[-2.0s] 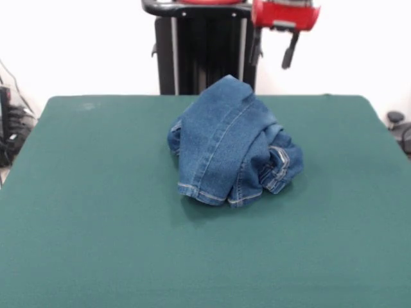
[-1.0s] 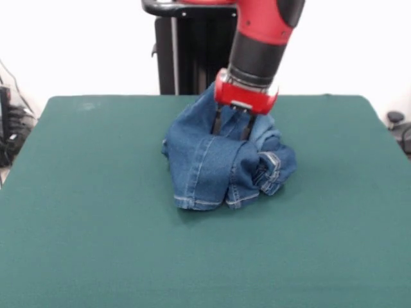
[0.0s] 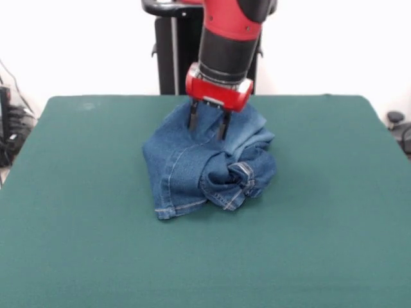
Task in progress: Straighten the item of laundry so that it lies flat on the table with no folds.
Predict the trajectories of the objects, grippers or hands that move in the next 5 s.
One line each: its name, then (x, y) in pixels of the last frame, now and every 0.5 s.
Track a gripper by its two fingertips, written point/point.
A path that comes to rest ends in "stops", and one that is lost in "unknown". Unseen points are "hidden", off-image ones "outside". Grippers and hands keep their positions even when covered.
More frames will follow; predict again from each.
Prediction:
blue denim jeans: (208, 155) (208, 155) (208, 155) (207, 156) (204, 155) (201, 153) (200, 153) (200, 153) (200, 153) (201, 152) (205, 150)
gripper: (217, 138)/(196, 131) (215, 121)/(192, 113) (205, 154)/(180, 145) (197, 191)/(174, 182) (183, 200)/(160, 192) (164, 200)/(142, 191) (163, 199)/(141, 191) (161, 199)/(146, 194) (154, 197)/(154, 197) (155, 195)/(155, 195) (166, 181)/(166, 181)

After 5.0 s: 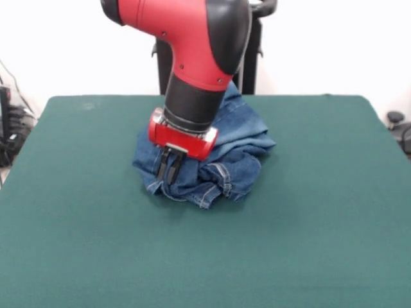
blue denim jeans: (205, 150) (210, 150) (221, 144) (227, 139) (239, 132) (252, 125) (259, 124) (266, 131) (272, 130) (269, 126) (262, 130)
gripper: (166, 181)/(166, 181) (189, 160)/(189, 160) (219, 142)/(219, 142) (237, 132)/(237, 132) (270, 115)/(270, 115) (312, 93)/(312, 93) (332, 89)/(332, 89) (367, 108)/(367, 108) (383, 105)/(383, 105) (367, 76)/(367, 76) (327, 71)/(327, 71)

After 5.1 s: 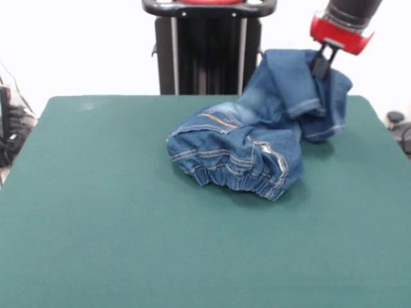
blue denim jeans: (260, 131) (253, 135) (256, 130) (265, 125) (265, 130) stops
gripper: (318, 76)/(318, 76) (290, 80)/(290, 80) (294, 59)/(294, 59) (316, 49)/(316, 49) (330, 46)/(313, 40) (319, 64)/(302, 56) (304, 100)/(286, 90) (285, 134)/(267, 122) (273, 148)/(255, 135) (275, 149)/(257, 137) (301, 106)/(281, 95)

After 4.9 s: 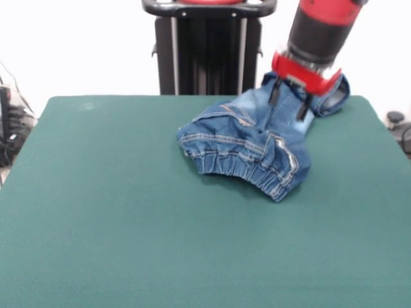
blue denim jeans: (263, 132) (263, 132) (263, 132) (263, 133) (262, 134) (260, 135) (258, 136) (248, 139) (238, 142) (236, 144) (231, 147)
gripper: (296, 118)/(277, 106) (310, 101)/(288, 90) (302, 140)/(280, 128) (288, 161)/(268, 148) (277, 170)/(257, 158) (254, 168)/(250, 165) (245, 166)/(245, 166) (215, 167)/(215, 167) (178, 186)/(178, 186) (180, 194)/(180, 194) (166, 185)/(166, 185)

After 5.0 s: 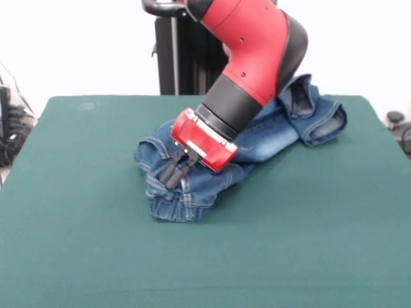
blue denim jeans: (231, 147) (216, 151) (206, 155) (201, 156) (173, 154) (154, 143) (146, 137) (135, 137) (125, 153) (133, 158) (141, 161)
gripper: (165, 185)/(165, 185) (131, 163)/(131, 163) (113, 164)/(113, 164) (104, 161)/(104, 161) (64, 130)/(64, 130) (55, 82)/(55, 82) (87, 60)/(87, 60) (54, 59)/(54, 59) (38, 88)/(38, 88) (55, 112)/(55, 112) (97, 121)/(97, 121)

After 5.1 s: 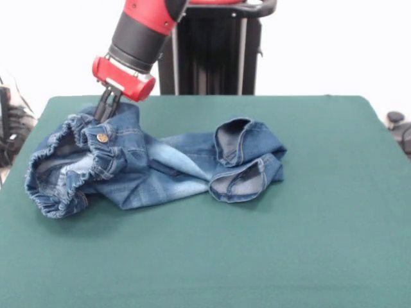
blue denim jeans: (143, 162) (144, 161) (143, 157) (137, 147) (128, 140) (127, 138) (127, 136) stops
gripper: (100, 121)/(100, 121) (107, 120)/(107, 120) (98, 110)/(98, 110) (73, 86)/(73, 86) (51, 77)/(51, 77) (61, 93)/(61, 93) (59, 95)/(59, 95) (62, 90)/(45, 79) (40, 57)/(23, 45) (33, 56)/(18, 42) (78, 94)/(62, 84)

